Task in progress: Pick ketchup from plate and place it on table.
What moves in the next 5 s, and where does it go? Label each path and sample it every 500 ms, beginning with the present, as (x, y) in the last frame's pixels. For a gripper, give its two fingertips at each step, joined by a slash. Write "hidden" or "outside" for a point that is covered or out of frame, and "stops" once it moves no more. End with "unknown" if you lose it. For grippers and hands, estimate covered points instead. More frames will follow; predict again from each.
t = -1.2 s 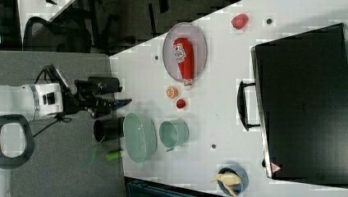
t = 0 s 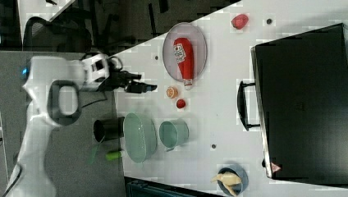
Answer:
red ketchup bottle: (184, 61) (184, 61) (184, 61) (184, 61) (183, 59) (181, 57) (173, 55) (148, 53) (150, 68) (182, 100) (192, 107)
black robot gripper: (157, 87)/(141, 77) (174, 74)/(164, 68) (184, 67)/(177, 63) (188, 63)/(181, 60) (189, 61)/(183, 58) (189, 59)/(182, 57) (182, 58)/(177, 57) (159, 58)/(153, 58) (161, 74)/(155, 73) (191, 105)/(183, 103) (186, 107)/(176, 101)

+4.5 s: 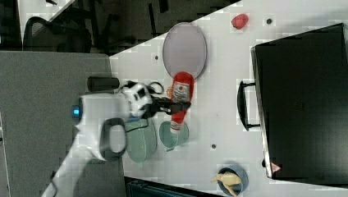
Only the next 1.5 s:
red ketchup bottle: (181, 100) (192, 107) (203, 114) (213, 120)
black robot gripper: (191, 105)/(184, 103) (186, 107)/(176, 102) (181, 110)/(169, 100) (177, 112)/(162, 99)

